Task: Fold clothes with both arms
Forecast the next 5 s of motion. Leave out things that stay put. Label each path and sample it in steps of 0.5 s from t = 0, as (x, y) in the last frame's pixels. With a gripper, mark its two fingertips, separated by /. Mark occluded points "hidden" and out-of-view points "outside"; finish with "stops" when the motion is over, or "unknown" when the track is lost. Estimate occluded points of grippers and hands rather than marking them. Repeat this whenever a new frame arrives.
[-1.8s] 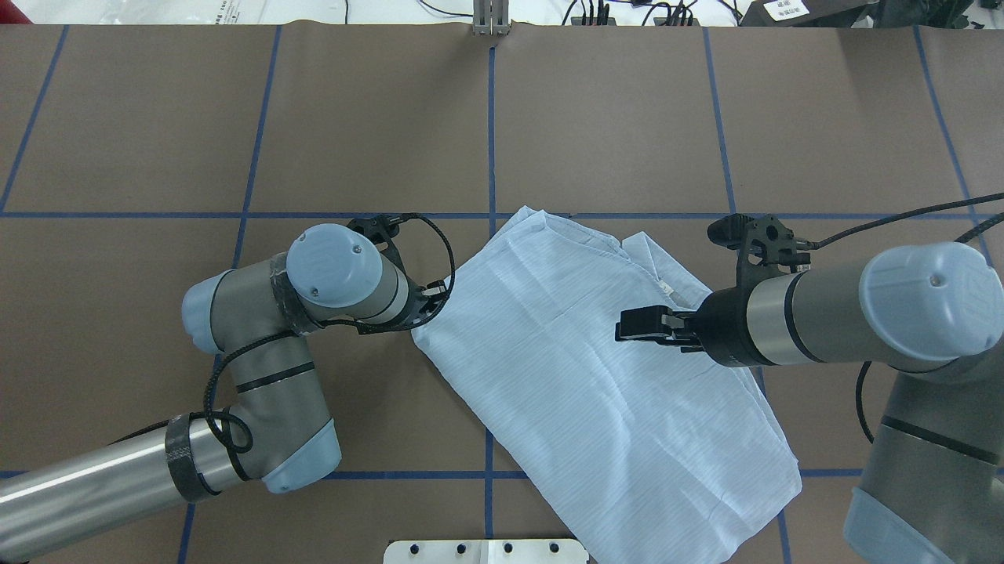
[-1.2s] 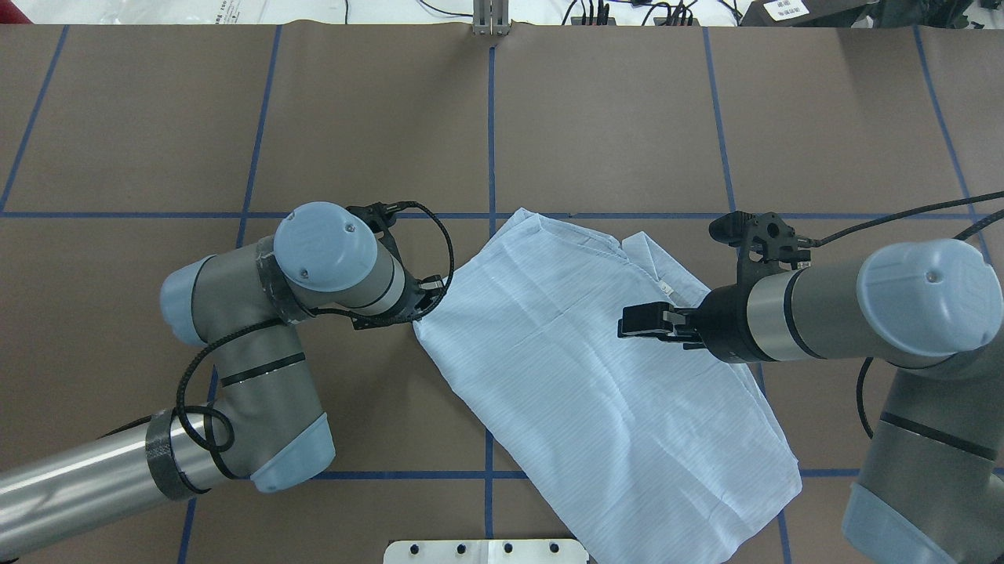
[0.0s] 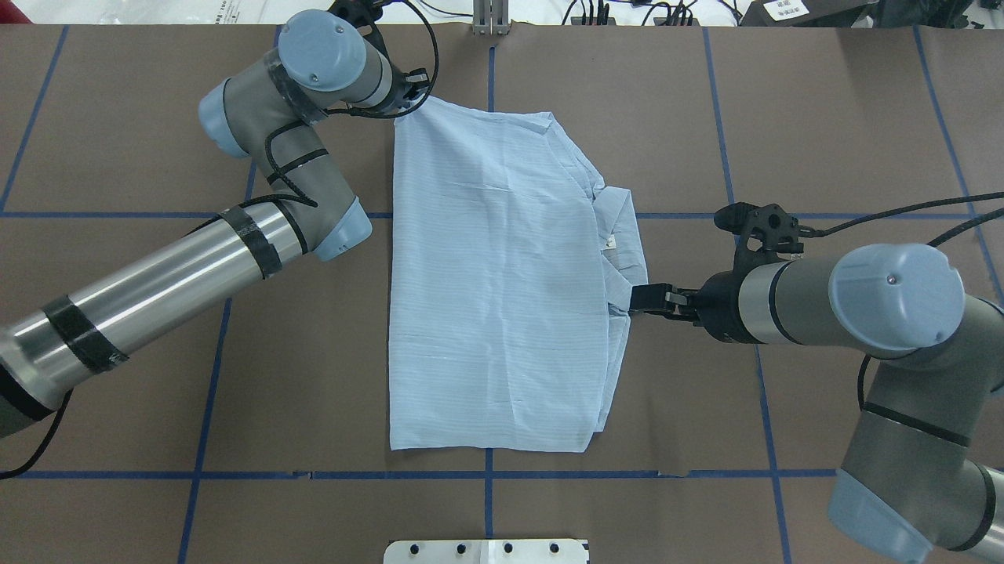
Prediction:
robot's left gripper: (403, 104)/(404, 104) (395, 93)/(407, 89) (340, 133)/(391, 117) (307, 248)/(362, 230) (355, 390)/(408, 365) (375, 442)/(423, 419) (383, 443)/(424, 424) (409, 434)/(409, 433) (414, 425)/(415, 424) stops
robot's right gripper: (633, 305)/(692, 317) (630, 299)/(689, 312) (617, 296)/(675, 309) (617, 300)/(674, 312) (616, 301)/(673, 313) (614, 302)/(672, 314) (614, 302)/(672, 315) (615, 304)/(673, 317) (586, 339)/(644, 358) (544, 369)/(602, 393) (541, 378)/(597, 402)

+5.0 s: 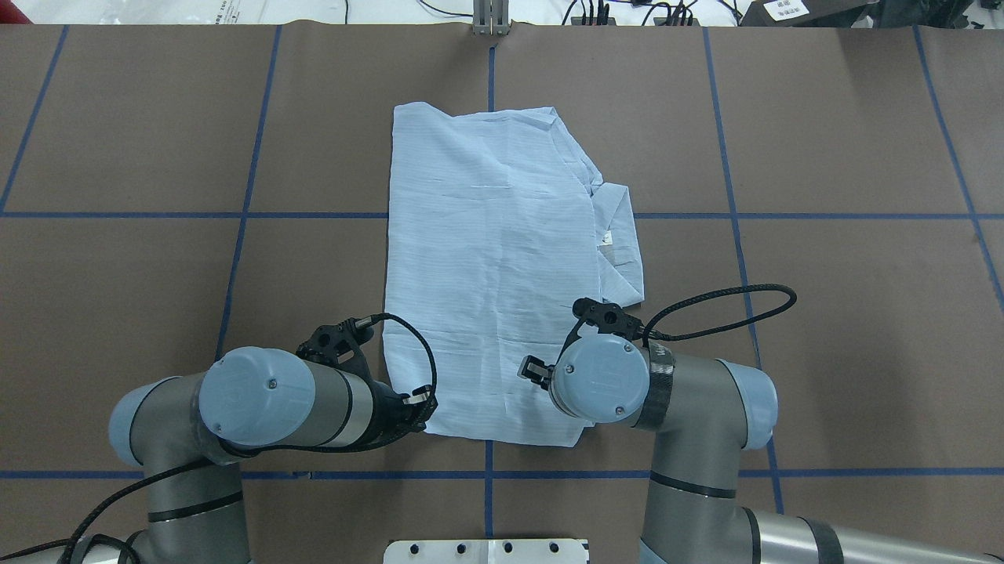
light blue shirt: (502, 279) (502, 279) (502, 279) (502, 279) (502, 279) (502, 279) (503, 279) (504, 287) (503, 309) (496, 343) (495, 327)
robot's left gripper: (420, 422)/(421, 421) (420, 420)/(420, 419) (419, 419)/(420, 418) (419, 419)/(420, 418) (419, 419)/(420, 418) (419, 418)/(420, 418) (419, 418)/(420, 417) (422, 418)/(423, 418) (414, 451)/(415, 450) (404, 491)/(405, 491) (408, 388)/(409, 387)
robot's right gripper: (541, 378)/(597, 402) (546, 386)/(601, 409) (547, 393)/(603, 416) (543, 404)/(599, 427) (544, 409)/(594, 428) (549, 410)/(582, 422) (562, 410)/(563, 410) (557, 404)/(558, 405) (556, 428)/(557, 428) (547, 465)/(548, 466) (549, 356)/(551, 356)

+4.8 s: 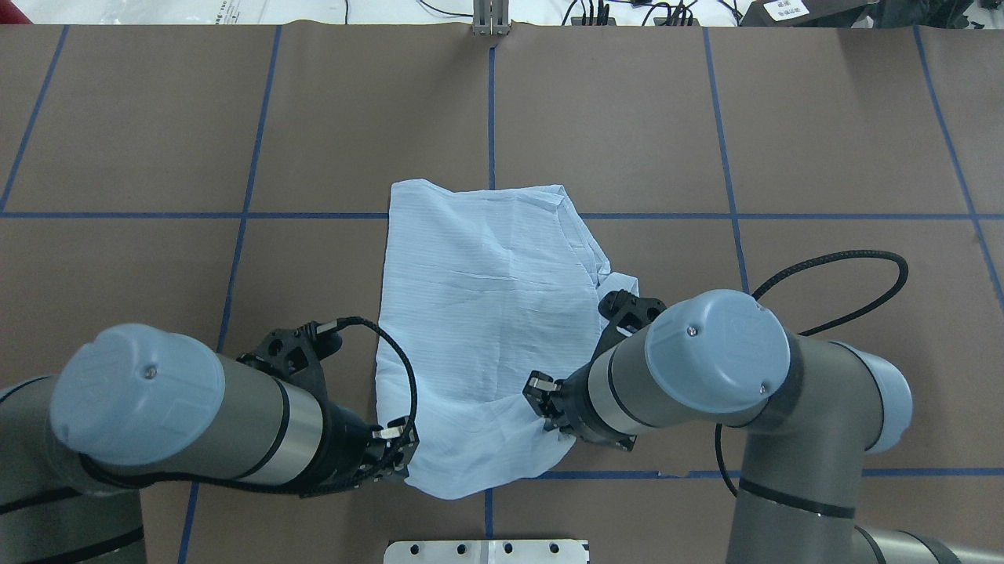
light blue shirt: (494, 335) (496, 310) (497, 284) (497, 270) (497, 267) stops
robot's left gripper: (403, 434)/(404, 434) (414, 294)/(415, 294) (413, 210)/(413, 210) (409, 185)/(410, 184) (396, 185)/(412, 171) (372, 185)/(416, 147) (332, 178)/(377, 140) (272, 164)/(320, 132) (256, 163)/(304, 131) (252, 166)/(300, 133) (185, 134)/(238, 113)
robot's right gripper: (550, 390)/(551, 391) (545, 288)/(546, 289) (538, 214)/(539, 215) (530, 198)/(531, 198) (537, 195)/(538, 196) (530, 171)/(558, 187) (504, 180)/(555, 205) (465, 233)/(520, 240) (469, 200)/(521, 197) (474, 135)/(526, 133) (543, 95)/(600, 88)

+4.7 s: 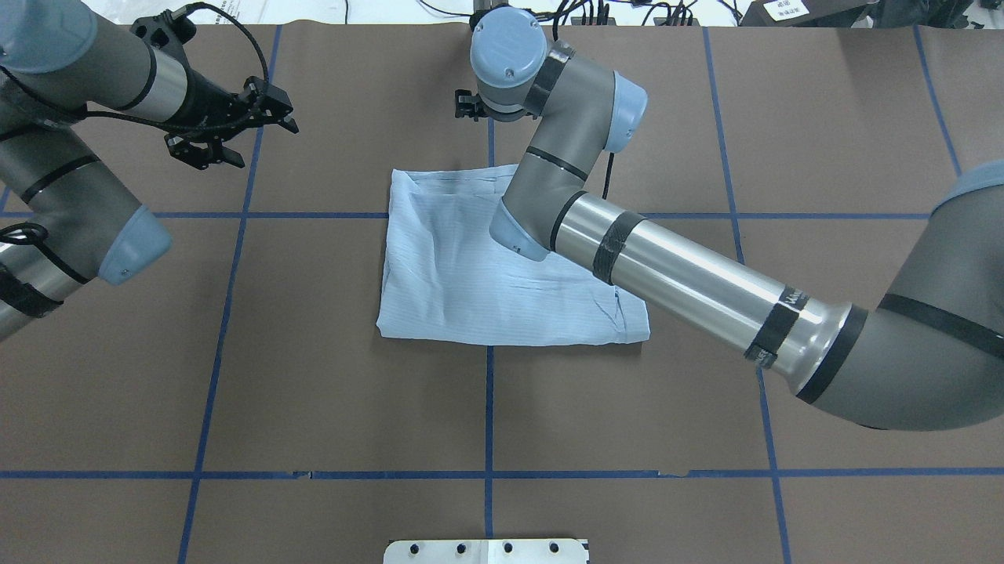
robot's left gripper: (243, 160)/(292, 130) (115, 107)/(172, 95) outside outside outside outside stops
robot's right gripper: (482, 116)/(535, 114) (618, 78)/(677, 67) (857, 86)/(916, 64) outside outside outside outside outside outside stops

